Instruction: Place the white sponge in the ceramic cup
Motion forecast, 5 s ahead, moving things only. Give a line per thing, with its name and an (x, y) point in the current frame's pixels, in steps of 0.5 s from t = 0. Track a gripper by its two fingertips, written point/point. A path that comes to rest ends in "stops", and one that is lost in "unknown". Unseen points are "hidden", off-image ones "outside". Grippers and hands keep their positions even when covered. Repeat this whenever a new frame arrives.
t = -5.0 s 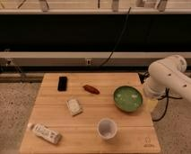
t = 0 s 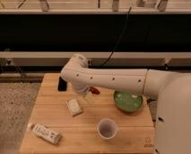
robot's right gripper: (91, 104)/(75, 92) (87, 105)/(71, 95) (86, 105)/(68, 96) (86, 104)/(68, 97) (86, 104)/(67, 99) (86, 106)/(67, 103) (86, 110)/(68, 107) (87, 111)/(68, 108) (83, 111)/(73, 110) (79, 108)/(78, 108) (80, 107)/(79, 107)

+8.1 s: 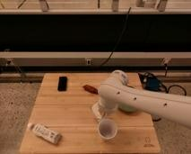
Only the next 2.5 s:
white sponge: (99, 111) (100, 113) (100, 112) (99, 111) (99, 115) (104, 122)
robot's right gripper: (105, 116)/(103, 116) (106, 119)/(105, 118) (106, 116)/(105, 116) (105, 116)/(104, 116) (106, 122)/(104, 121) (113, 131)/(108, 129)

